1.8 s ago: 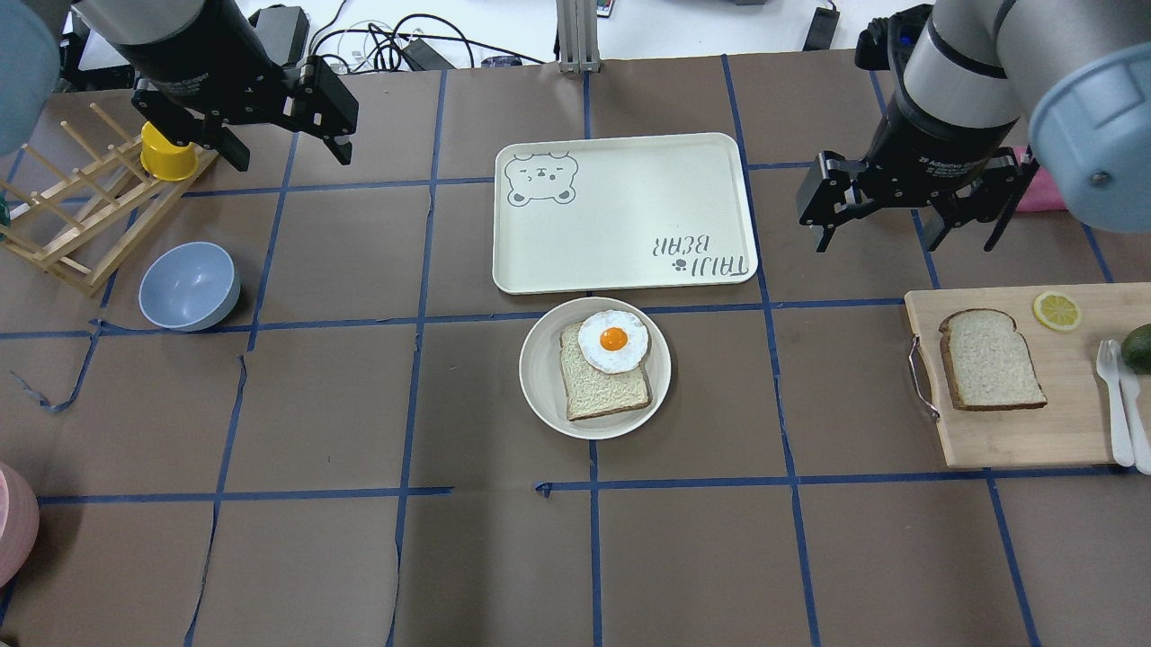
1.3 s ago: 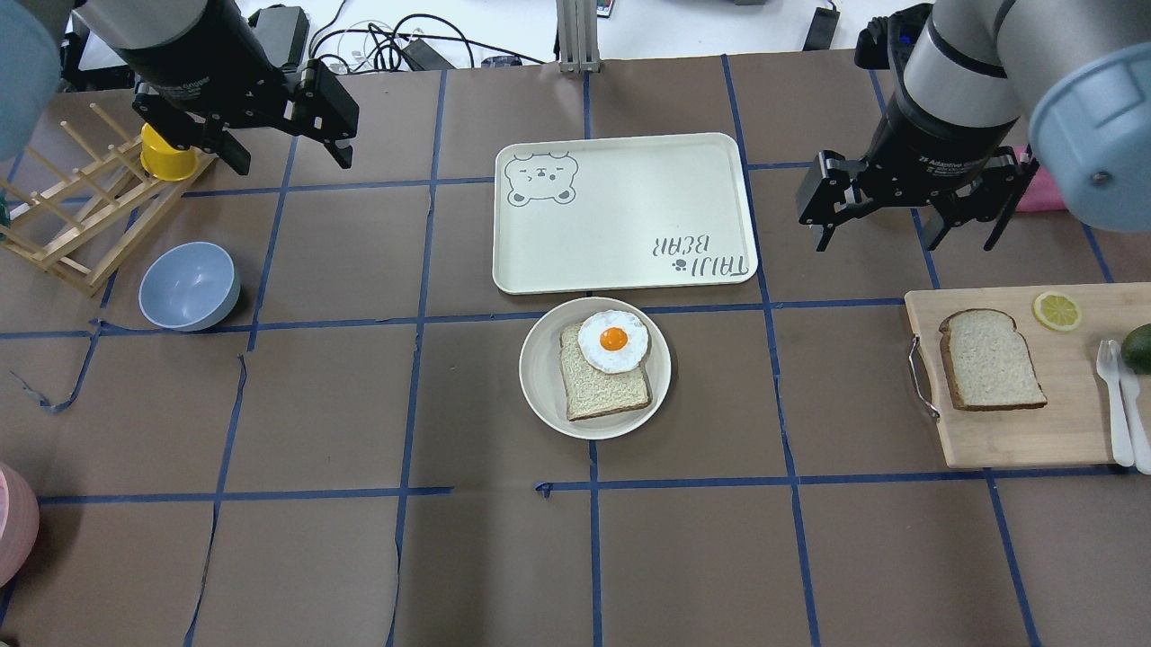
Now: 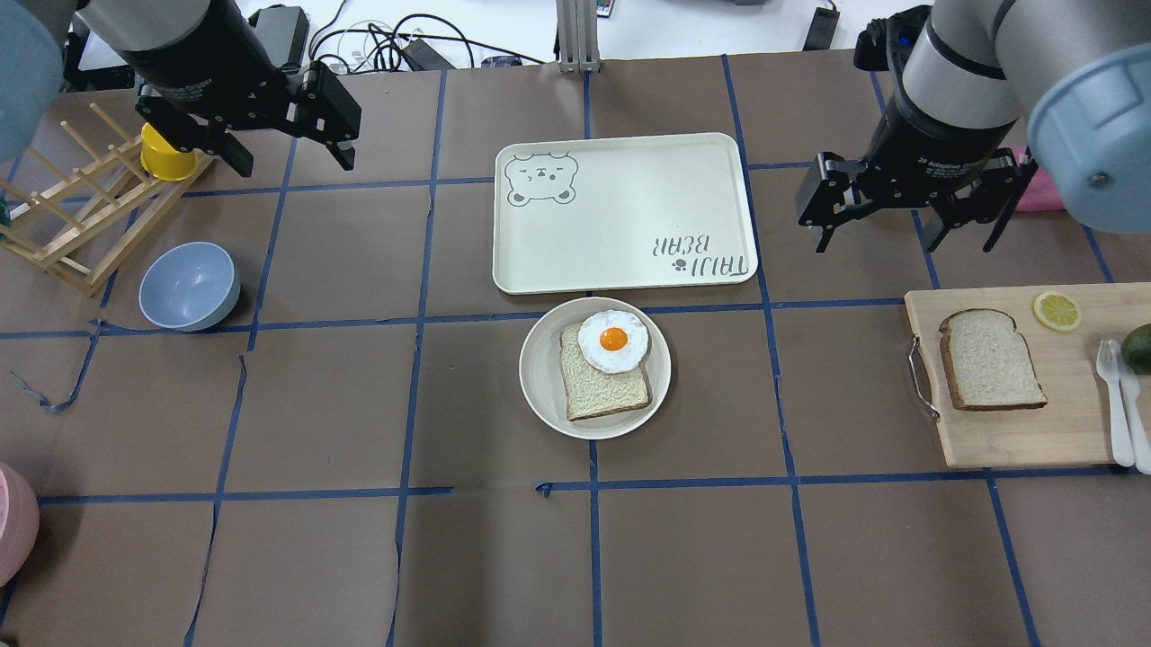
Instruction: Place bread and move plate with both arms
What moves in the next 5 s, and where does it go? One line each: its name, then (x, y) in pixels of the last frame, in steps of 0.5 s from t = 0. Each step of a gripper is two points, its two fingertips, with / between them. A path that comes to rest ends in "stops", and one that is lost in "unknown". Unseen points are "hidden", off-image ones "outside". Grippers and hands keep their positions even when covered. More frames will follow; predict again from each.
robot's right gripper: (822, 243)/(921, 243) (822, 244)/(921, 244) (822, 242)/(920, 242) (878, 224)/(976, 233) (941, 225)/(1017, 244) (943, 268)/(997, 285) (933, 292)/(984, 306) (939, 308)/(989, 321) (942, 318)/(982, 328) (947, 323)/(968, 329) (951, 320)/(959, 323)

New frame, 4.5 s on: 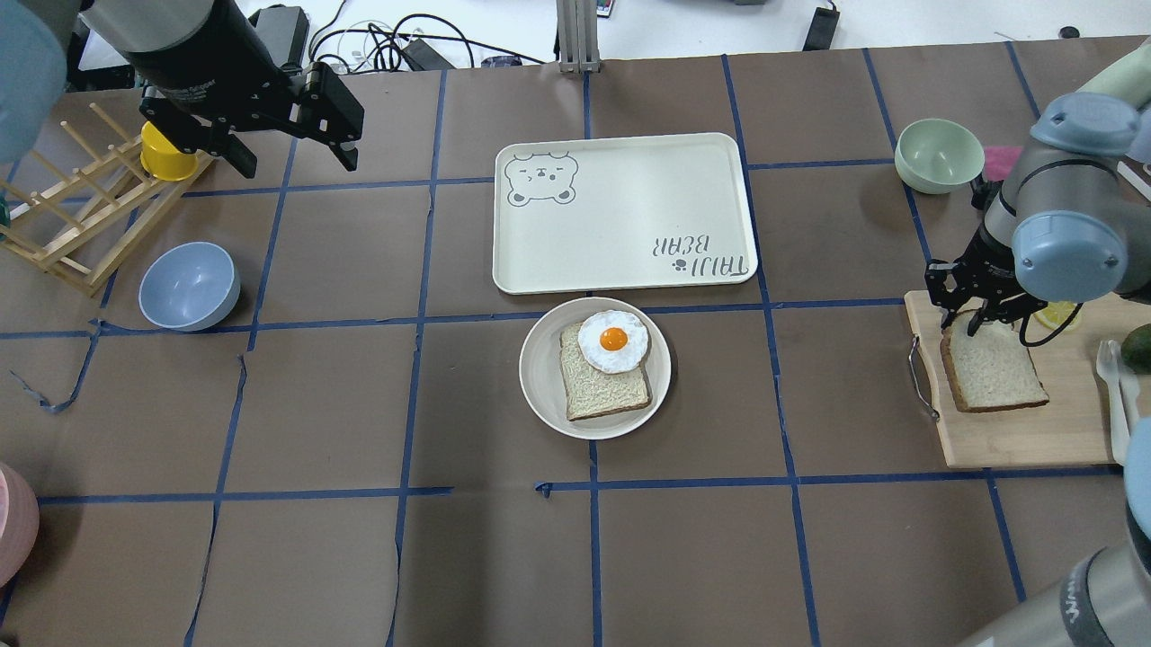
bread slice with dark crust: (993, 361) (991, 361) (991, 351) (927, 328) (843, 300) (754, 286) (650, 315) (621, 338) (622, 347) stops
robot's right gripper: (947, 322)/(969, 329) (951, 321)/(959, 323) (954, 306)/(962, 309) (977, 278)/(983, 280) (893, 228)/(899, 230) (740, 232)/(745, 235) (642, 262)/(646, 266) (619, 288)/(623, 291) (620, 298)/(624, 301) (613, 299)/(617, 302) (584, 280)/(620, 311)

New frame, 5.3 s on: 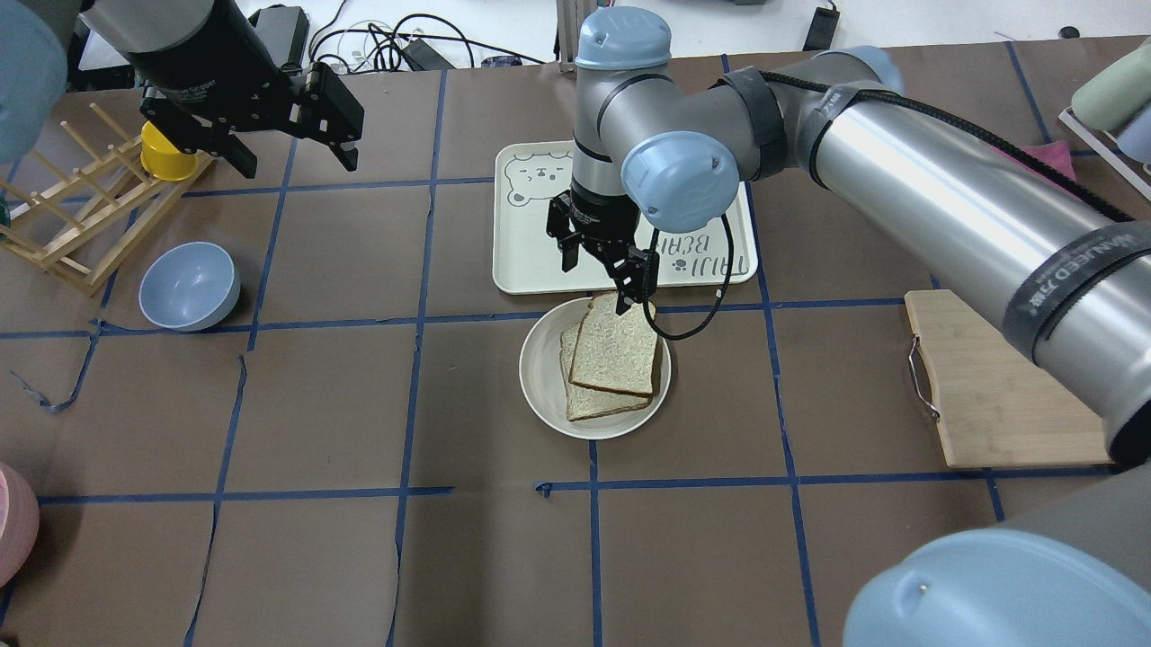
bread slice with dark crust: (615, 345) (615, 345) (615, 345) (615, 345) (615, 345) (615, 345) (615, 345) (615, 345) (617, 345) (628, 340) (636, 313)
round white plate: (595, 367) (595, 367) (595, 367) (595, 367) (595, 367) (595, 367) (595, 367) (595, 367) (597, 366) (606, 362) (610, 335)
pale bread slice: (604, 372) (604, 372) (604, 372) (604, 372) (604, 372) (604, 372) (604, 372) (604, 372) (606, 372) (615, 367) (619, 339)
robot's left gripper: (258, 170)/(351, 163) (256, 171)/(349, 164) (281, 204)/(369, 193) (378, 263)/(451, 245) (452, 323)/(519, 307) (466, 358)/(530, 344) (481, 373)/(538, 359) (503, 385)/(539, 375) (518, 384)/(536, 379) (536, 376)/(538, 375) (542, 345)/(544, 344)
robot's right gripper: (576, 269)/(624, 308) (635, 205)/(706, 234) (738, 181)/(825, 188) (761, 184)/(851, 182) (801, 175)/(895, 178) (813, 174)/(908, 177) (809, 197)/(907, 200) (809, 202)/(907, 204) stops

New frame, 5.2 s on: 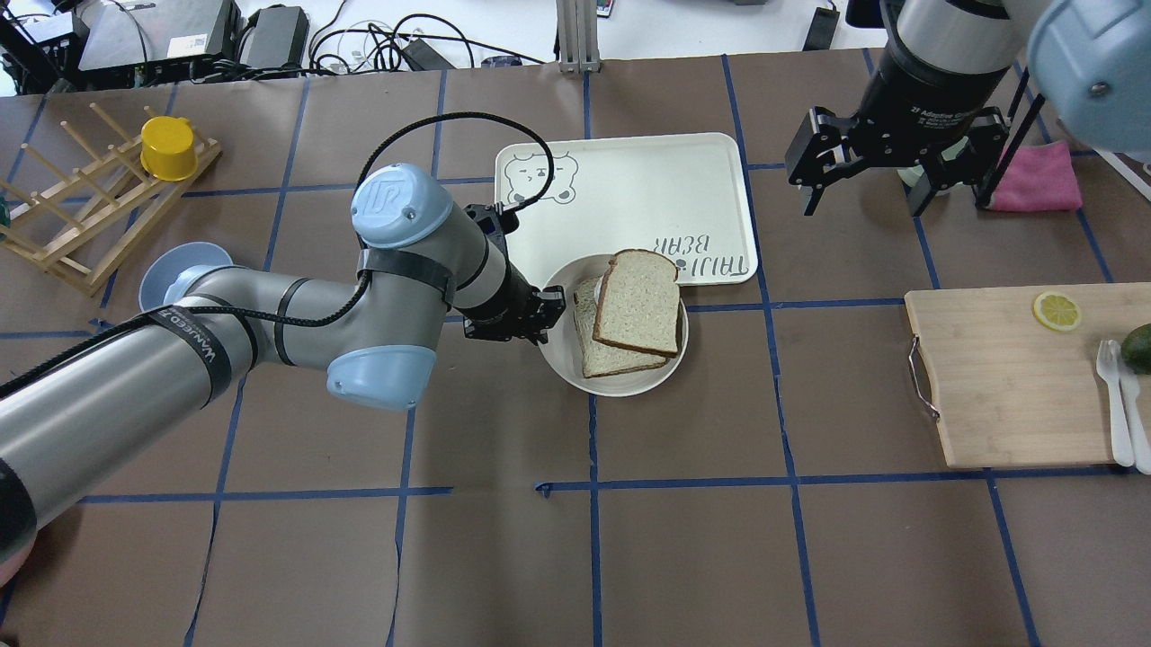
bread slice with dark crust: (638, 304) (641, 223) (644, 182) (644, 159) (637, 174) stops
round white plate: (611, 325) (611, 246) (615, 201) (618, 173) (617, 189) stops
pale bread slice: (621, 329) (623, 252) (626, 207) (627, 180) (624, 195) stops
robot's left gripper: (540, 337)/(543, 336) (540, 267)/(542, 266) (552, 195)/(555, 193) (555, 192)/(557, 191) (553, 206)/(556, 205) (535, 195)/(565, 178) (448, 154)/(509, 136) (315, 118)/(398, 115) (274, 161)/(368, 162) (275, 168)/(369, 168) (275, 158)/(368, 158)

